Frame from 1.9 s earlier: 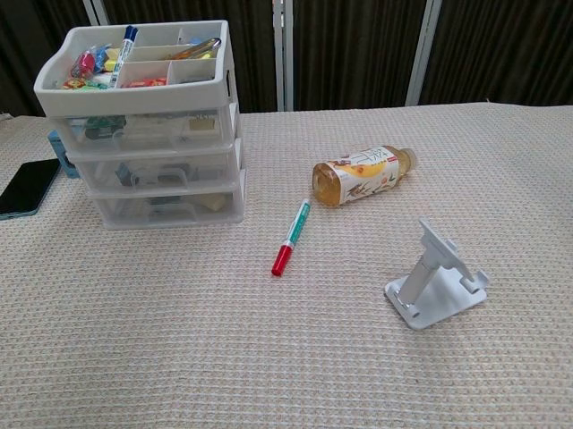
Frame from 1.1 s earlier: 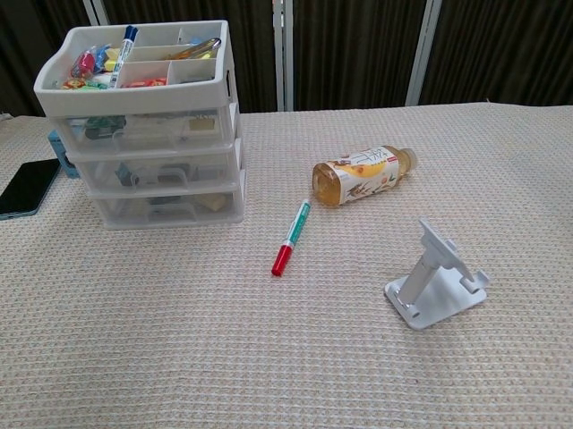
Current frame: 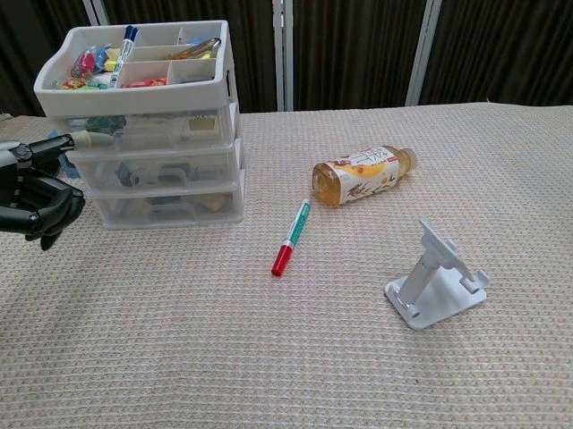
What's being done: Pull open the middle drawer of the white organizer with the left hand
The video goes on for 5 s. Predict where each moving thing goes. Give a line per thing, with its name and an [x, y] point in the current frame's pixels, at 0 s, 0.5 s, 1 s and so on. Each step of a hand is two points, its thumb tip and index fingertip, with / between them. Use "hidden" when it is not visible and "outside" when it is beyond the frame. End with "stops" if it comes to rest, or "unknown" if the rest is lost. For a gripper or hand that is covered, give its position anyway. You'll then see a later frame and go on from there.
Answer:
left robot hand: [45, 248]/[113, 140] [82, 240]/[133, 139] [108, 240]/[155, 142] [121, 237]/[166, 143] [133, 241]/[177, 145] [136, 244]/[181, 147] [127, 251]/[178, 153] [104, 256]/[158, 154] [37, 216]/[109, 111] [28, 191]/[100, 118] [40, 186]/[108, 124]

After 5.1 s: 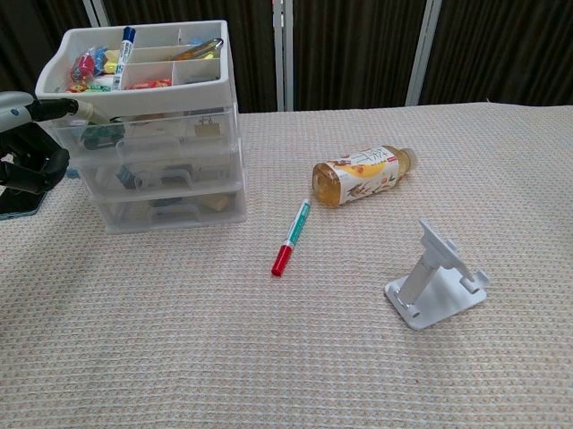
translucent plastic drawer: [148, 135] [144, 150] [142, 156] [141, 165] [141, 166] [138, 178] [133, 179] stops
green toy tank: [102, 136] [91, 152] [87, 156] [85, 165] [87, 169] [83, 183] stops
left robot hand: [42, 186]/[110, 124] [34, 185]/[96, 161] [30, 185]/[93, 160] [18, 202]/[90, 176] [14, 208]/[98, 169] [4, 235]/[97, 192] [0, 234]/[95, 186] [43, 222]/[96, 146] [16, 182]/[69, 126] [25, 120]/[47, 103] [63, 140]/[58, 121]

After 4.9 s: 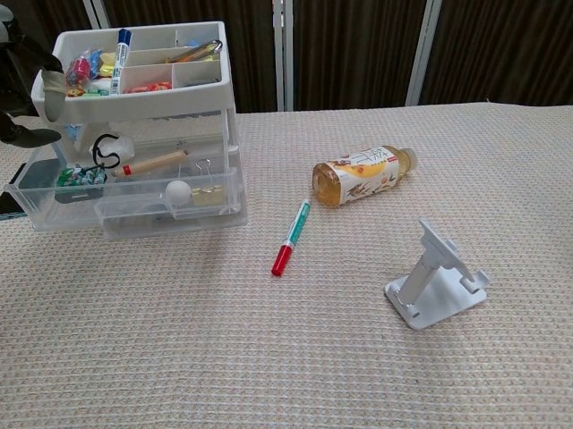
green toy tank: [81, 185] [81, 185] [81, 185] [81, 185] [81, 185] [81, 185] [80, 185] [81, 184] [90, 177] [107, 168] [107, 158]
left robot hand: [59, 136]/[53, 120] [78, 154]/[78, 129] [91, 157]/[97, 148] [95, 160]/[100, 153] [98, 161]/[102, 154] [101, 168]/[105, 157] [103, 170]/[104, 162] [103, 170]/[104, 164] [102, 160]/[106, 160] [99, 143]/[105, 143] [93, 124]/[99, 128]

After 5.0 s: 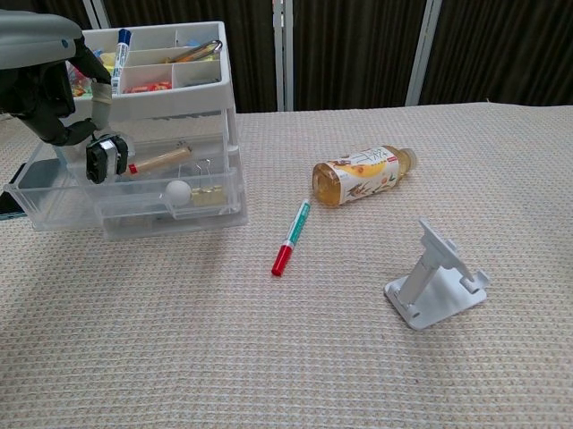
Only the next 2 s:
green toy tank: [107, 158] [85, 143] [39, 135] [11, 156] hidden
left robot hand: [93, 124]/[99, 128] [72, 105]/[78, 108] [29, 98]/[36, 100] outside outside

